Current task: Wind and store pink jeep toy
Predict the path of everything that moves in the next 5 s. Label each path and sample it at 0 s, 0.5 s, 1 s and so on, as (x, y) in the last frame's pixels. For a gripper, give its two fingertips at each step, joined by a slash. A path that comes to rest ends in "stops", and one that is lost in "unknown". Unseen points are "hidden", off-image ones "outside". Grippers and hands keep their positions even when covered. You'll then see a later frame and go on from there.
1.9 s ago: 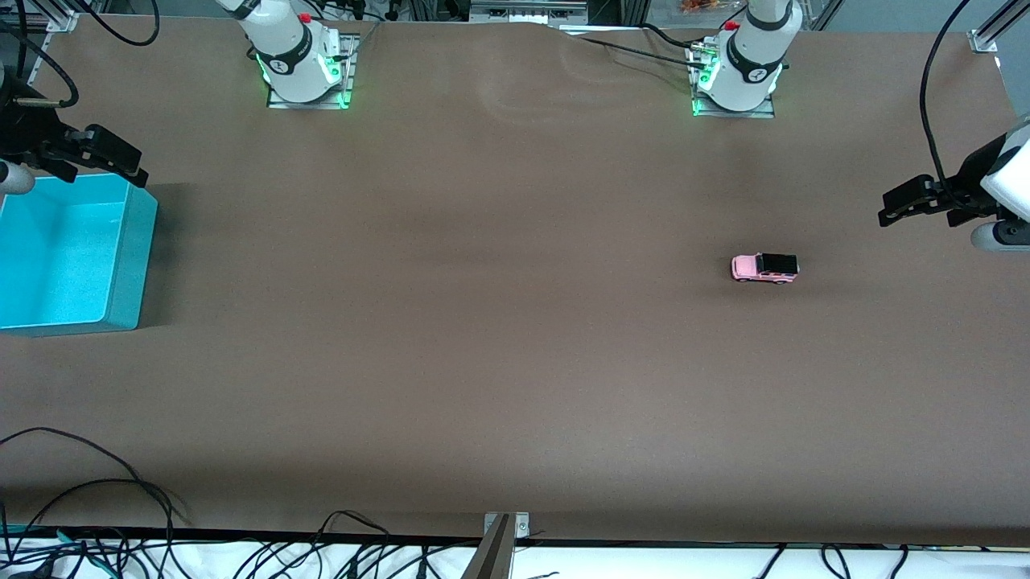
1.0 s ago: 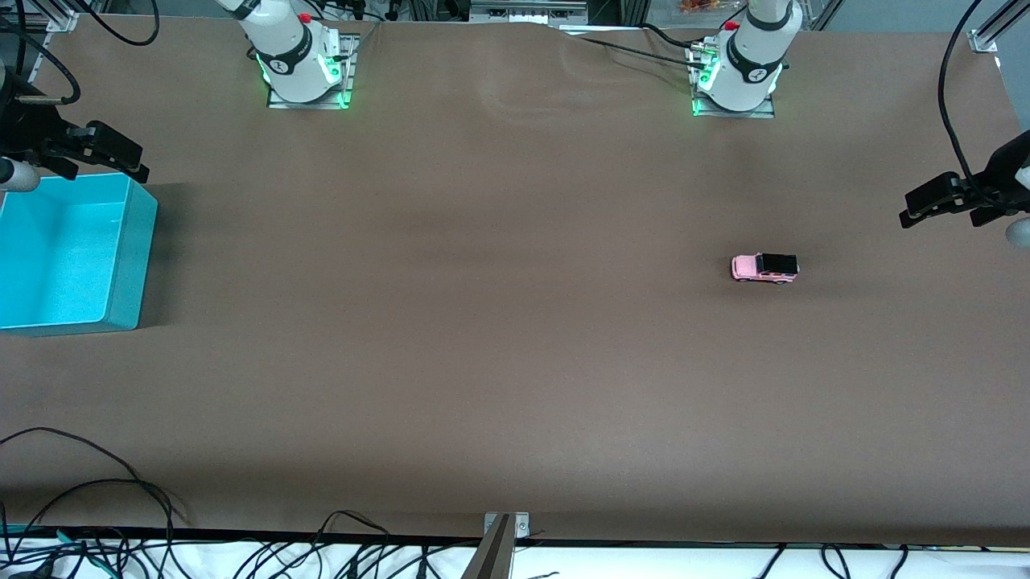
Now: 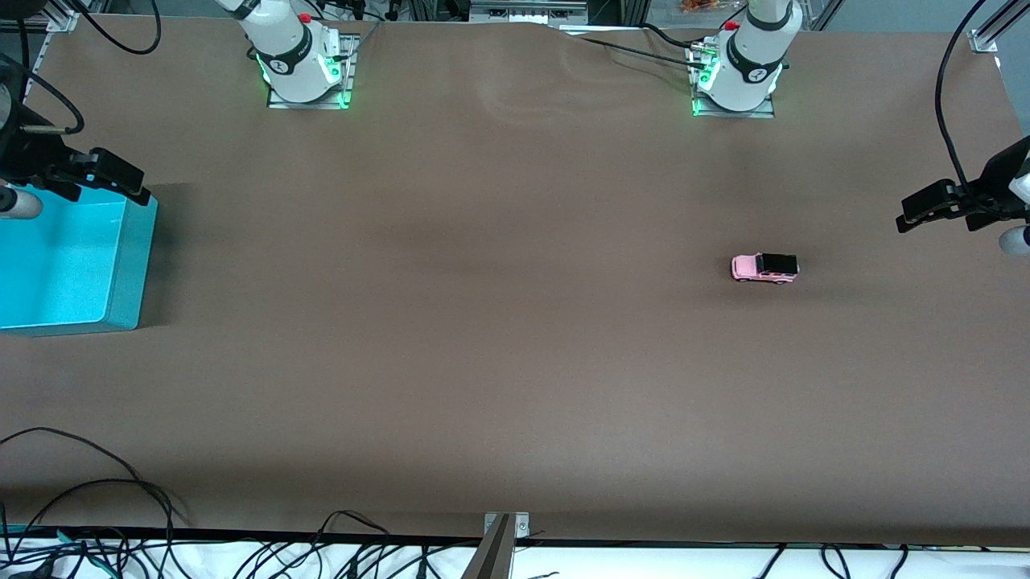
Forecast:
robot's left gripper: (902, 226)/(966, 225) (903, 227)/(967, 225) (898, 234)/(961, 232) (892, 238)/(954, 236) (877, 240)/(936, 239) (861, 261)/(916, 256) (863, 277)/(910, 261) (834, 294)/(860, 260) (803, 295)/(809, 253) (790, 280)/(790, 238) (776, 282)/(771, 242)

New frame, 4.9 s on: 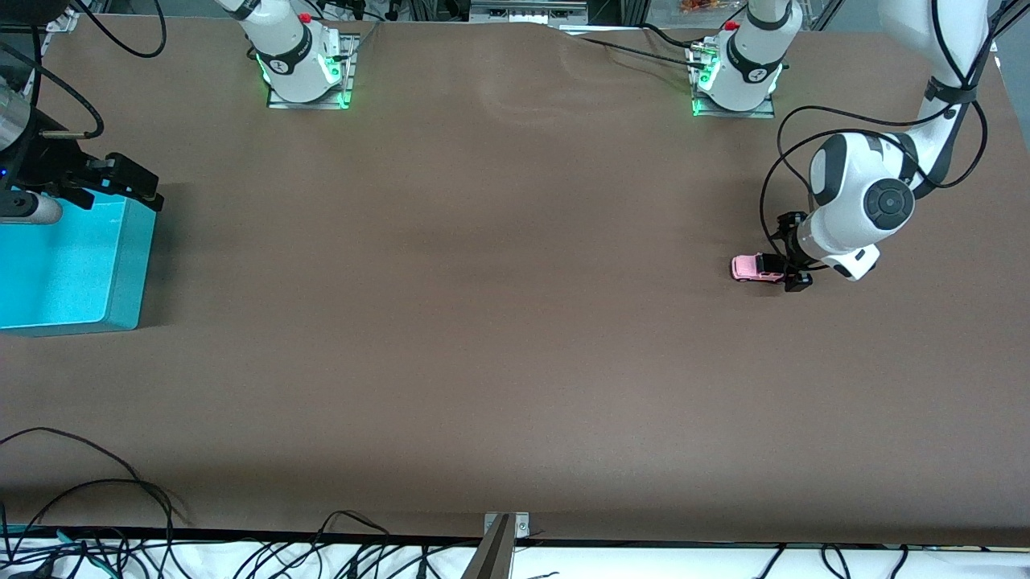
pink toy jeep: (764, 269) (764, 269) (765, 269) (766, 269) (768, 269) (777, 269) (795, 271) (814, 272) (840, 272) (866, 272) (885, 272)
robot's left gripper: (778, 281)/(774, 241) (775, 286)/(769, 247) (770, 282)/(766, 253) (769, 280)/(766, 258) (769, 280)/(766, 258) (780, 281)/(777, 259) (799, 282)/(794, 260) (820, 282)/(816, 261) (847, 282)/(842, 261) (876, 282)/(871, 261) (892, 282)/(887, 261)

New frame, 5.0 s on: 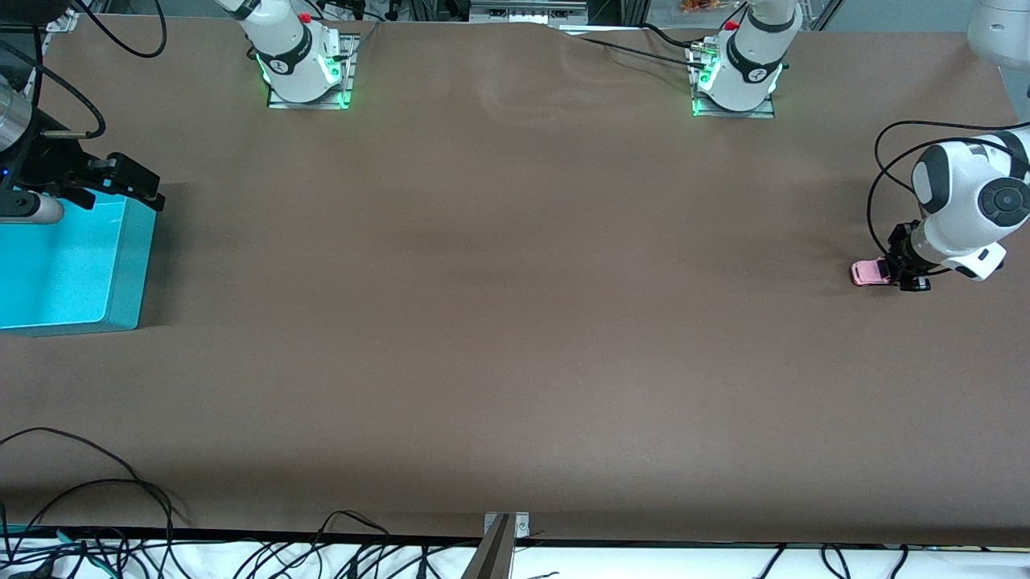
pink toy jeep: (885, 272) (896, 272) (892, 272) (843, 272) (736, 272) (576, 270) (397, 267) (261, 259) (178, 254) stops
robot's left gripper: (892, 282)/(887, 261) (904, 282)/(899, 261) (906, 283)/(901, 260) (908, 292)/(902, 253) (933, 281)/(938, 238) (915, 280)/(937, 241) (925, 276)/(963, 241) (912, 247)/(971, 234) (891, 231)/(955, 225) (899, 220)/(967, 215) (909, 208)/(980, 204)
robot's right gripper: (95, 203)/(158, 205) (95, 203)/(158, 205) (95, 203)/(158, 205) (95, 203)/(158, 205) (95, 203)/(158, 205) (94, 204)/(157, 205) (84, 196)/(149, 199) (57, 169)/(122, 175) (23, 152)/(78, 177) (39, 150)/(75, 191) (98, 194)/(114, 238)

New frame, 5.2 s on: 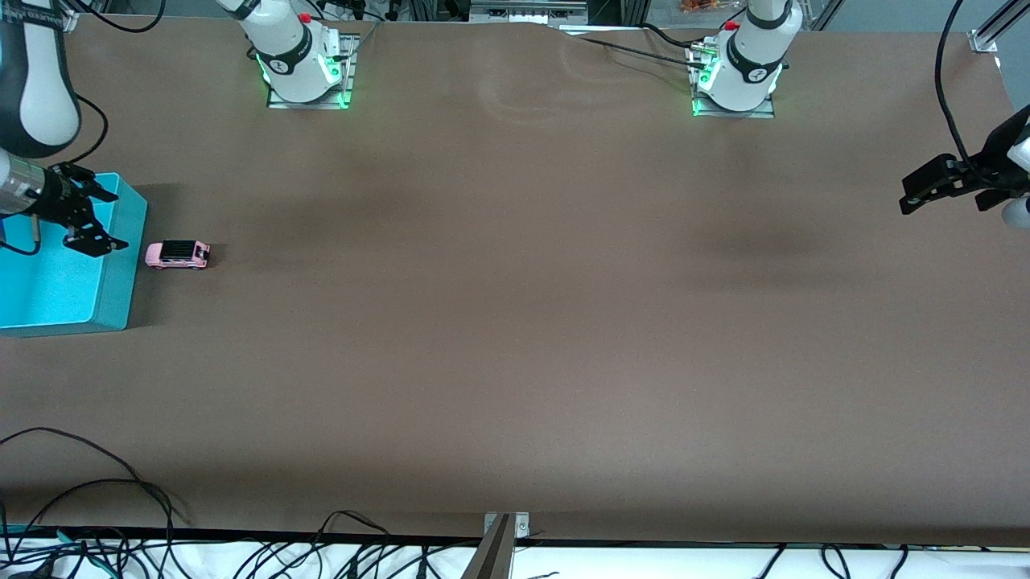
pink toy jeep: (177, 254) (177, 254) (177, 254) (177, 252) (152, 243) (111, 231) (70, 219) (58, 225) (72, 240) (81, 244) (81, 244)
robot's left gripper: (906, 208)/(976, 205) (895, 206)/(961, 205) (888, 210)/(953, 209) (888, 210)/(953, 209) (890, 212)/(956, 212) (906, 211)/(975, 211) (897, 211)/(966, 212) (897, 215)/(966, 216) (895, 220)/(963, 221) (892, 229)/(959, 229) (896, 234)/(963, 234)
robot's right gripper: (113, 201)/(122, 245) (149, 221)/(149, 262) (168, 232)/(164, 271) (182, 232)/(178, 265) (175, 247)/(168, 268) (131, 228)/(124, 253) (79, 207)/(75, 231) (51, 210)/(48, 233) (86, 232)/(80, 253) (89, 231)/(80, 262) (53, 222)/(45, 265)

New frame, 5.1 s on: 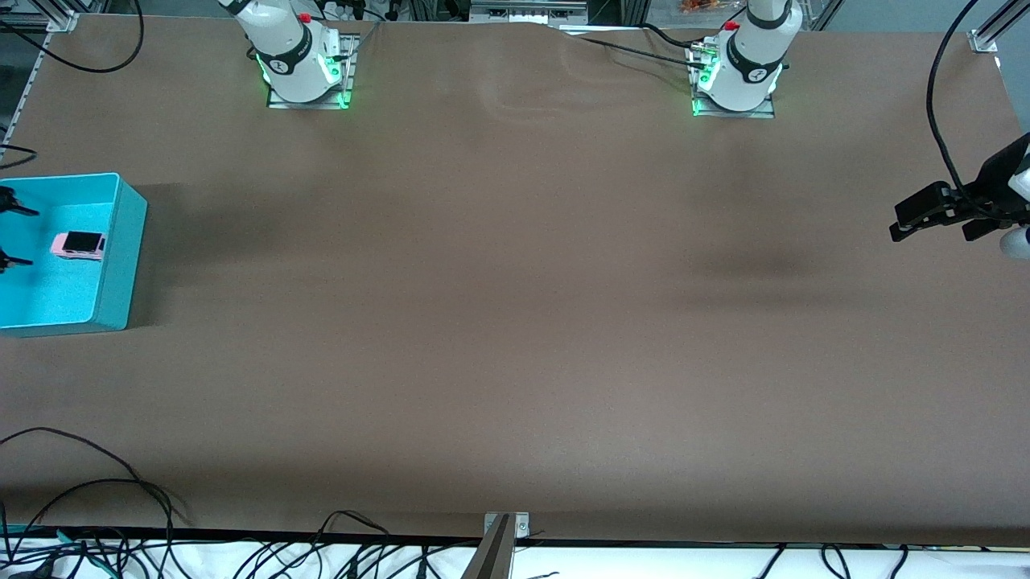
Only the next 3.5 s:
robot's right gripper: (35, 215)/(29, 260) outside outside outside/(36, 221) (37, 192)/(99, 206) (44, 184)/(112, 193) (51, 198)/(119, 201) (56, 193)/(123, 195)

